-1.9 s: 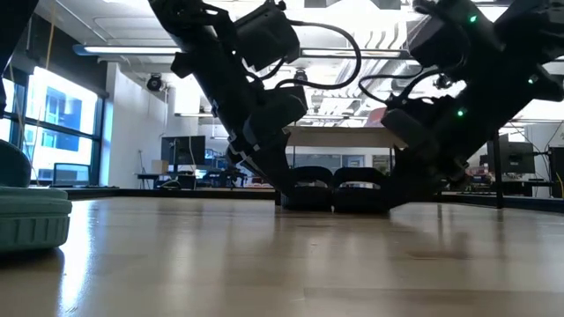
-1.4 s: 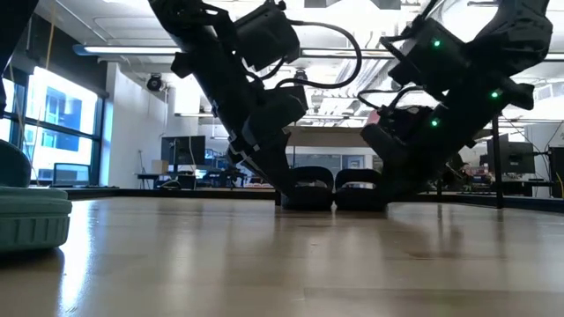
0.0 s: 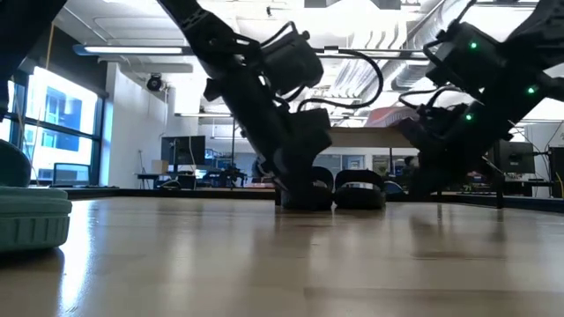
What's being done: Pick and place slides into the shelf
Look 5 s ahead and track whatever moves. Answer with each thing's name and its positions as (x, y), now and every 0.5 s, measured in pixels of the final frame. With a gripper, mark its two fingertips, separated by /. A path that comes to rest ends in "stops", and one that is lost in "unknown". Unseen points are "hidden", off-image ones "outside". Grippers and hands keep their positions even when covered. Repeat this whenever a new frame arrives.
robot's left gripper: (318, 209)/(318, 209) (307, 204)/(307, 204) (321, 198)/(321, 198) (343, 174)/(343, 174) (349, 156)/(349, 156) (328, 75)/(328, 75) outside outside outside outside outside
robot's right gripper: (407, 197)/(407, 197) (391, 197)/(391, 197) (374, 207)/(374, 207) (369, 206)/(369, 206) (367, 196)/(367, 196) (368, 145)/(368, 145) (392, 73)/(392, 73) (429, 16)/(429, 16) (436, 39)/(436, 39) (437, 44)/(437, 44) (443, 37)/(443, 37)

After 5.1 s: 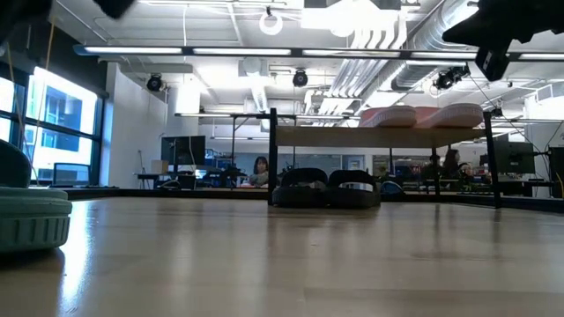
green slide sandal: (25, 206) (25, 206) (28, 197) (68, 146) (199, 86) (330, 25) (407, 61) (449, 117) (447, 161) (439, 180) (444, 194)
robot's left gripper: outside outside outside (19, 154)/(19, 155) outside outside (400, 68)/(400, 68) (452, 117)/(452, 117) (452, 145)/(452, 145) (449, 167)/(449, 168) (446, 164)/(446, 176)
robot's right gripper: (443, 36)/(443, 36) (445, 34)/(445, 34) (445, 35)/(445, 35) (445, 36)/(445, 36) (444, 30)/(444, 30) (442, 25)/(442, 25) (454, 36)/(454, 36) (460, 48)/(460, 48) (468, 61)/(468, 61) (470, 64)/(470, 64) (472, 65)/(472, 65)

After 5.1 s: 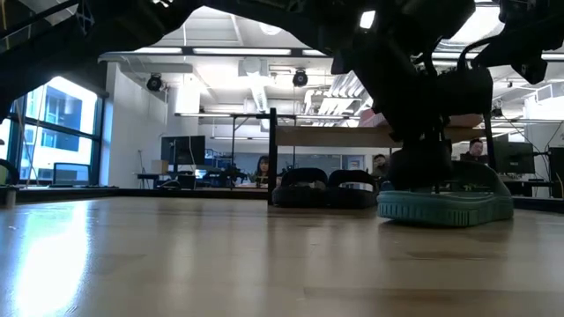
green slide sandal: (446, 196) (446, 196) (446, 196) (446, 196) (446, 196) (446, 196) (446, 196) (446, 196) (446, 196) (459, 196) (488, 191)
robot's left gripper: (447, 161)/(447, 176) (434, 124)/(435, 146) (391, 39)/(397, 39) outside outside outside outside outside outside outside outside
robot's right gripper: (472, 65)/(472, 65) (473, 63)/(473, 63) (467, 20)/(467, 20) outside (468, 18)/(466, 25) (460, 54)/(462, 58) (446, 75)/(452, 75) (453, 130)/(458, 125) (463, 157)/(468, 148) (484, 184)/(492, 166) (491, 177)/(493, 172)

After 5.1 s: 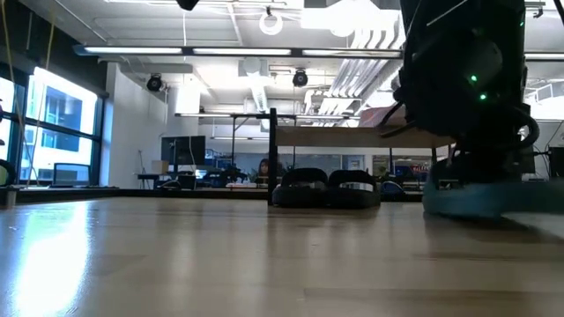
robot's right gripper: (492, 170)/(492, 169) (503, 143)/(503, 143) (514, 174)/(514, 174) (490, 179)/(490, 179) (485, 181)/(486, 179) (484, 184)/(486, 177) (486, 185)/(490, 176) (485, 163)/(489, 155) (501, 78)/(508, 80) outside (543, 186)/(543, 186)

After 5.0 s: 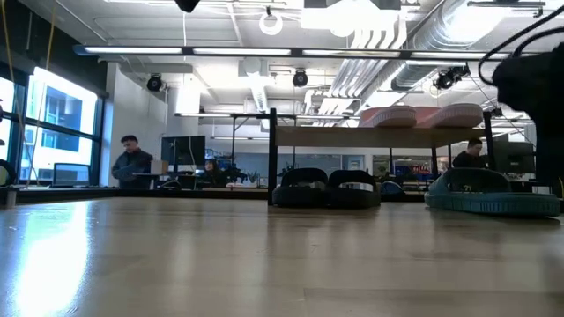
green slide sandal: (486, 195) (479, 194) (472, 194) (467, 194) (467, 194) (465, 193) (453, 192) stops
robot's right gripper: (543, 186)/(543, 186) (548, 203)/(548, 203) (513, 194)/(513, 194) (488, 188)/(488, 188) (507, 202)/(507, 202) (505, 219)/(505, 219) (487, 211)/(487, 211) (476, 210)/(476, 210) (468, 184)/(468, 184) (442, 114)/(442, 114) (462, 75)/(462, 75)

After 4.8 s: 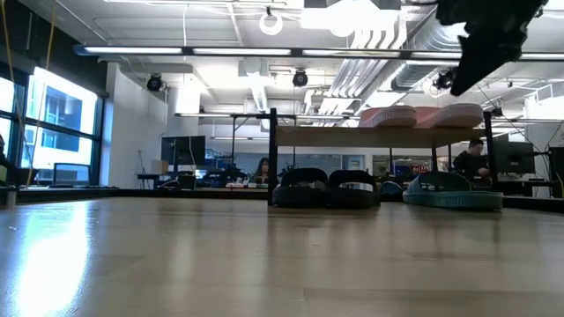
green slide sandal: hidden hidden hidden hidden hidden hidden hidden hidden hidden (372, 4) (398, 78)
robot's left gripper: outside outside outside outside outside outside outside outside outside outside (399, 83)/(399, 83)
robot's right gripper: (453, 96)/(453, 96) (471, 53)/(471, 53) (471, 51)/(471, 51) (470, 51)/(470, 51) (470, 51)/(470, 51) (470, 52)/(470, 52) (470, 52)/(470, 52) (469, 52)/(469, 52) (470, 51)/(470, 51) (481, 64)/(481, 64) (484, 68)/(484, 68)

